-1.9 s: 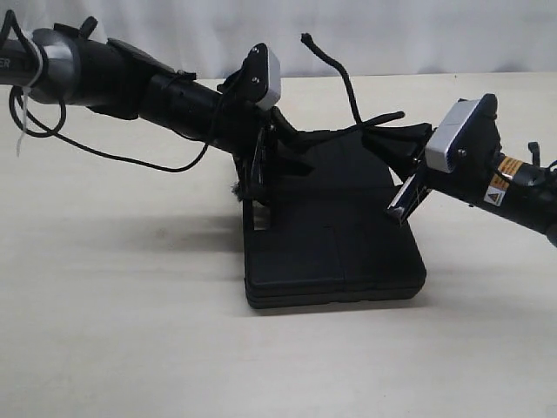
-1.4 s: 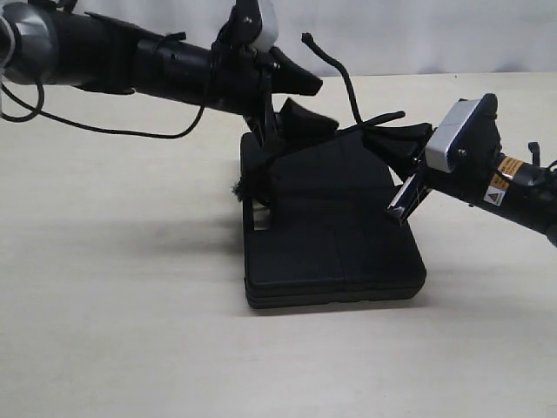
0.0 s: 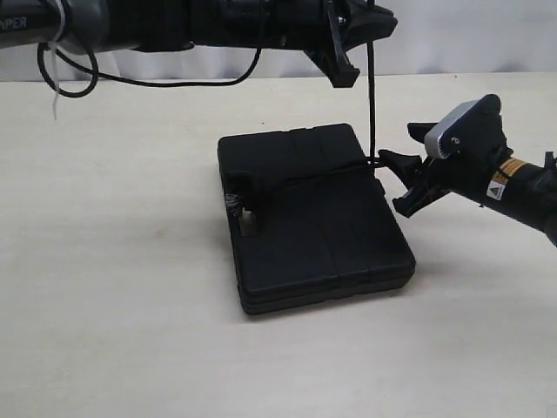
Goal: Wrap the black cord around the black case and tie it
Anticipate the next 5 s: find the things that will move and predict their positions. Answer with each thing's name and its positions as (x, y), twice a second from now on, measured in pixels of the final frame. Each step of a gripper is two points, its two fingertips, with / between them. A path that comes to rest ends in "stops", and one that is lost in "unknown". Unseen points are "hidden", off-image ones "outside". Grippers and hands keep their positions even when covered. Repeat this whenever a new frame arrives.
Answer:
black case: (313, 218) (294, 213) (294, 218) stops
black cord: (329, 167) (317, 154) (317, 163) (320, 172) (323, 172) (336, 170) (353, 170) (363, 174) stops
robot's left gripper: (395, 21)/(396, 22) outside outside outside (415, 40)/(415, 41) (401, 33)/(407, 65) (368, 72)/(369, 124) (323, 100)/(325, 147) (311, 74)/(311, 75) outside outside
robot's right gripper: (382, 155)/(410, 129) (381, 139)/(412, 119) (338, 148)/(354, 137) (352, 158)/(358, 154) (343, 128)/(370, 113) (370, 114)/(373, 113) (464, 138)/(498, 141) outside outside outside outside

